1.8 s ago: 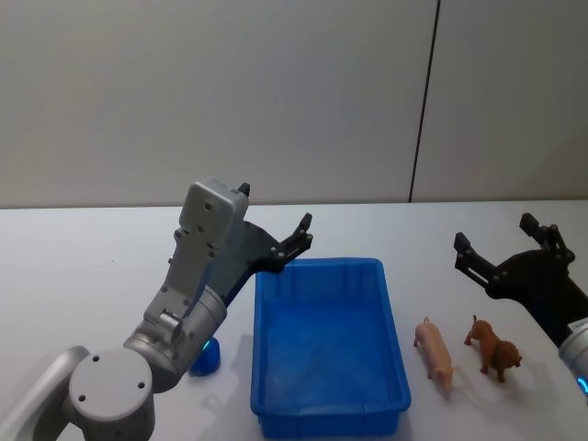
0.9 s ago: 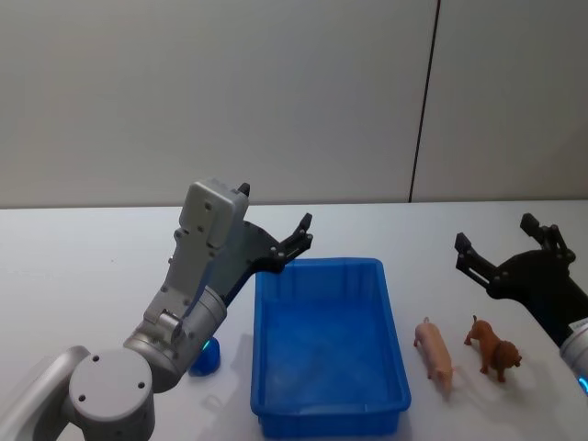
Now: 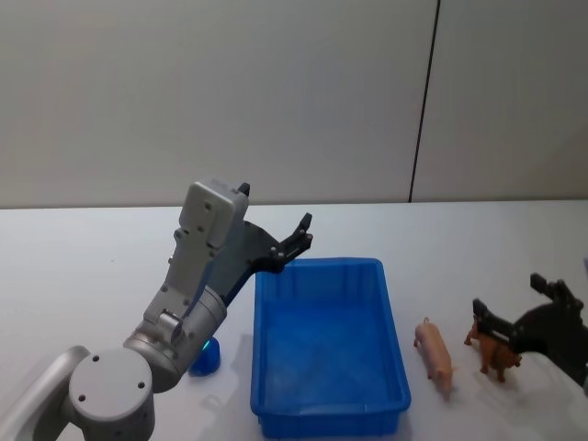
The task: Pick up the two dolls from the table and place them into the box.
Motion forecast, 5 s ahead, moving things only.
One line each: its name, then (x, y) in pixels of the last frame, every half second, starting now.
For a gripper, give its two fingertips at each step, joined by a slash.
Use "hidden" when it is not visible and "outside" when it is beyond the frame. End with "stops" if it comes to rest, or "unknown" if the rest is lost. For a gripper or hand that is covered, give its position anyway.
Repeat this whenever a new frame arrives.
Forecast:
brown toy lion: (492, 347) (492, 347) (492, 347) (492, 347) (491, 334) (457, 307) (402, 281) (354, 311) (331, 379) stops
robot's right gripper: (477, 307)/(531, 282) (480, 355)/(529, 328) (478, 371)/(527, 345) (475, 368)/(509, 349) (479, 352)/(501, 341) (460, 310)/(482, 297) (400, 280)/(421, 264) (342, 292)/(369, 269) (349, 292)/(393, 256) (400, 303)/(446, 270) (429, 343)/(473, 311)

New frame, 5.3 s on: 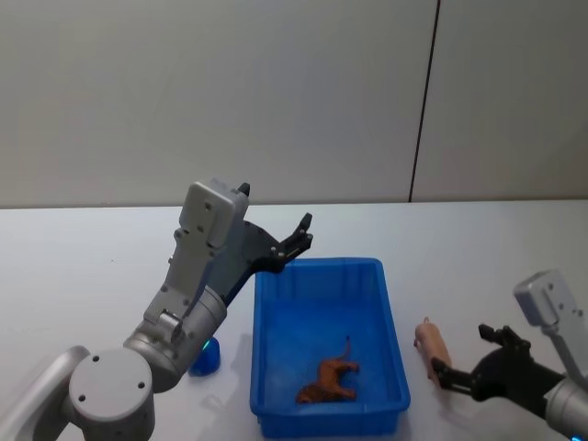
pink toy pig: (435, 354) (435, 351) (435, 348) (431, 338) (413, 294) (373, 277) (335, 334) (330, 332) stops
robot's left gripper: (247, 186)/(305, 215) (247, 186)/(305, 215) (247, 186)/(305, 215) (247, 186)/(305, 215) (247, 186)/(305, 215) (247, 186)/(305, 215) (247, 186)/(305, 215) (247, 186)/(305, 215) (247, 186)/(305, 215) (232, 196)/(291, 225) (182, 247)/(242, 273)
robot's right gripper: (436, 366)/(480, 334) (429, 381)/(470, 351) (430, 367)/(454, 352) (433, 357)/(448, 347) (418, 317)/(434, 306) (368, 282)/(383, 268) (333, 295)/(362, 264) (356, 285)/(399, 244) (407, 280)/(452, 244) (429, 282)/(475, 247) (436, 283)/(481, 248)

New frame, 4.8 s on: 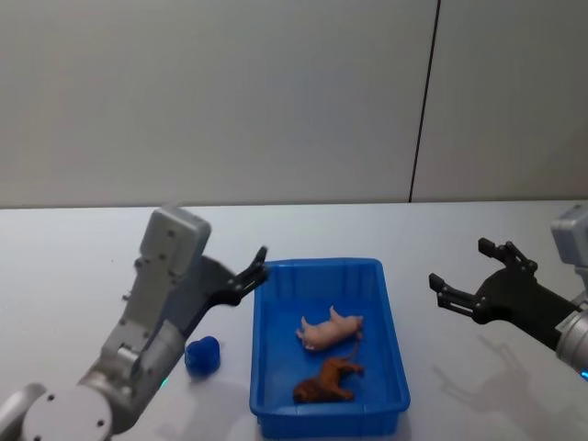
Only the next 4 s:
small blue toy: (202, 356) (202, 356) (202, 356) (202, 356) (202, 354) (202, 349) (209, 327) (259, 277) (288, 343)
robot's left gripper: (200, 221)/(260, 249) (169, 283)/(228, 308) (170, 322)/(223, 347) (172, 337)/(221, 362) (176, 340)/(221, 365) (190, 340)/(216, 356) (199, 317)/(222, 331) (255, 263)/(276, 278) (295, 230)/(339, 263)

